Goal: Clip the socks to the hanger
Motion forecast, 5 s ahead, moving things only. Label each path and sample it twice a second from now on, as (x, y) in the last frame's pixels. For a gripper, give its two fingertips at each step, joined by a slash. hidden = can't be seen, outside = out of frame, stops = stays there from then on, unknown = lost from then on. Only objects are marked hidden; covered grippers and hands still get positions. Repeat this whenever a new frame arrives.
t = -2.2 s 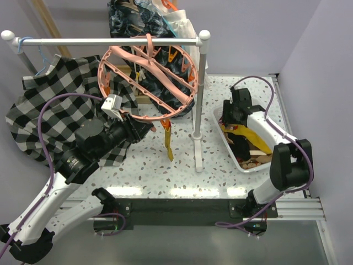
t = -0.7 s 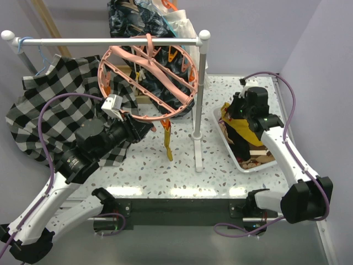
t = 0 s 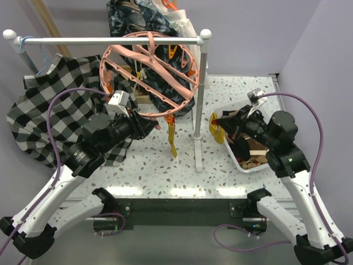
pink round clip hanger: (149, 75) (149, 75) (149, 76) (149, 76) (149, 76) (149, 76) (148, 77) (147, 82) (147, 79) (145, 82) (143, 83)
yellow sock: (217, 129) (187, 150) (168, 152) (167, 147) (166, 143) (166, 141) (164, 138) (160, 143) (165, 139) (177, 140) (171, 137)
yellow sock: (172, 137) (172, 136) (170, 136) (170, 136) (171, 136) (172, 136) (170, 134) (169, 130) (180, 129) (184, 126) (184, 124)
robot's left gripper: (153, 120)/(156, 121) (153, 120)/(157, 121) (151, 120)/(155, 121) (151, 120)/(155, 121) (151, 121)/(155, 122) (151, 121)/(155, 122) (149, 120)/(154, 122) (137, 119)/(150, 122) (123, 122)/(138, 128) (129, 124)/(142, 130) (137, 128)/(147, 134)
robot's right gripper: (216, 119)/(216, 119) (176, 152)/(176, 152) (164, 140)/(164, 140) (164, 133)/(164, 133) (164, 129)/(164, 129) (163, 126)/(163, 126) (161, 124)/(161, 124) (164, 122)/(172, 119) (180, 111)/(192, 108) (188, 105)/(200, 102) (185, 105)/(197, 102)

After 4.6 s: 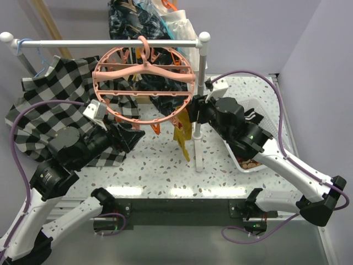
pink round clip hanger: (144, 83) (142, 83) (142, 80) (142, 80) (143, 79) (142, 80) (139, 79) (139, 77) stops
yellow sock: (181, 141) (168, 136) (173, 142) (172, 141) (169, 139) (171, 139) (163, 139) (167, 138) (163, 137) (160, 138) (159, 138)
yellow sock: (185, 124) (184, 125) (181, 129) (181, 129) (179, 129) (180, 128) (174, 130) (177, 127) (174, 128) (171, 130) (171, 130)
robot's left gripper: (132, 125)/(144, 131) (140, 129)/(149, 134) (141, 125)/(152, 129) (140, 123)/(152, 126) (142, 120)/(153, 123) (144, 119)/(153, 122) (139, 118)/(149, 120) (141, 117)/(147, 119) (142, 118)/(147, 119) (139, 119)/(143, 119) (138, 120)/(142, 120)
robot's right gripper: (187, 105)/(199, 102) (184, 106)/(196, 102) (182, 107)/(194, 103) (182, 107)/(194, 103) (180, 107)/(193, 102) (180, 107)/(192, 102) (177, 106)/(189, 102) (176, 107)/(188, 103) (178, 110)/(189, 105) (194, 115)/(206, 111) (225, 117)/(238, 116)

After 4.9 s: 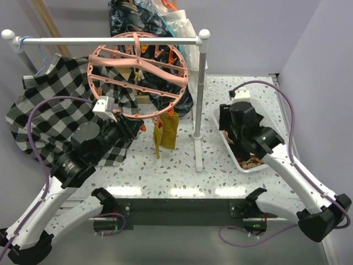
yellow sock: (169, 131) (176, 128) (176, 127) (176, 127) (176, 128) (175, 129) (174, 129) (175, 127) stops
brown striped sock: hidden (254, 134) (254, 134) (254, 134) (250, 128) (237, 127) (202, 147) (171, 176) (164, 167) (161, 158) (160, 157)
robot's right gripper: (221, 118)/(235, 117) (232, 114)/(242, 116) (234, 119)/(241, 121) (237, 122)/(237, 122) (242, 108)/(242, 108) (230, 101)/(230, 101) (202, 130)/(202, 130) (158, 165)/(158, 165) (152, 146)/(152, 146) (154, 141)/(154, 141) (153, 139)/(153, 139)

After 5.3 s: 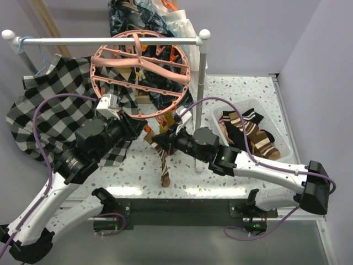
pink round clip hanger: (140, 74) (141, 75) (141, 75) (141, 77) (139, 80) (139, 81) (137, 82) (136, 83) (137, 83) stops
yellow sock: (164, 136) (164, 136) (164, 135) (165, 134) (167, 135) (173, 125) (173, 125) (174, 126) (168, 127) stops
yellow sock: (174, 125) (174, 125) (174, 125) (174, 125) (177, 130) (183, 119) (182, 116) (184, 115) (182, 119) stops
brown striped sock: (160, 156) (160, 154) (158, 152) (158, 151) (153, 145) (159, 147) (168, 148) stops
robot's left gripper: (141, 120)/(145, 121) (142, 121)/(146, 121) (142, 121)/(146, 121) (141, 121)/(146, 121) (134, 123)/(148, 123) (122, 127)/(136, 129) (128, 125)/(141, 126) (124, 130)/(137, 133) (138, 133)/(148, 138) (134, 125)/(147, 128) (137, 122)/(149, 124)
robot's right gripper: (153, 137)/(153, 137) (152, 136)/(152, 136) (152, 133)/(152, 133) (150, 131)/(150, 131) (152, 128)/(155, 126) (168, 115)/(173, 112) (172, 114)/(177, 112) (171, 115)/(176, 112) stops

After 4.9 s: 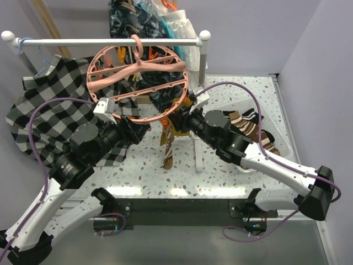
pink round clip hanger: (137, 81) (138, 79) (137, 78) (137, 77) (136, 76) (137, 75) (137, 75) (137, 75) stops
yellow sock: (168, 128) (163, 131) (160, 132) (170, 131) (172, 131) (170, 131) (168, 130) (169, 131) (172, 131) stops
brown striped sock: (168, 146) (165, 147) (162, 147) (159, 147) stops
robot's left gripper: (136, 123)/(148, 125) (139, 121)/(149, 123) (139, 121)/(148, 122) (137, 120)/(145, 121) (139, 120)/(143, 121) (137, 121)/(141, 121) (137, 121)/(141, 121) (137, 121)/(141, 122) (138, 121)/(142, 122) stops
robot's right gripper: (168, 114)/(174, 111) (165, 116)/(170, 113) (160, 121)/(165, 117) (158, 123)/(164, 119) (158, 124)/(163, 121) (172, 135)/(179, 129) (217, 118)/(226, 117) (233, 115)/(240, 116) (234, 117)/(239, 118) (234, 119)/(234, 119) (242, 109)/(242, 109)

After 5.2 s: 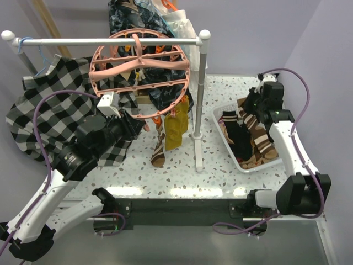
brown striped sock: (159, 145) (161, 145) (163, 145) (164, 144) (164, 144) stops
brown striped sock: (257, 130) (224, 119) (186, 152) (159, 170) (157, 166) (156, 156) (155, 149) (156, 150) stops
robot's right gripper: (243, 105)/(243, 105) (221, 102)/(221, 102) (189, 137)/(189, 137) (154, 156)/(154, 156) (151, 146)/(151, 146) (151, 137)/(151, 137) (152, 132)/(152, 132) (153, 140)/(153, 140) (155, 134)/(155, 134) stops

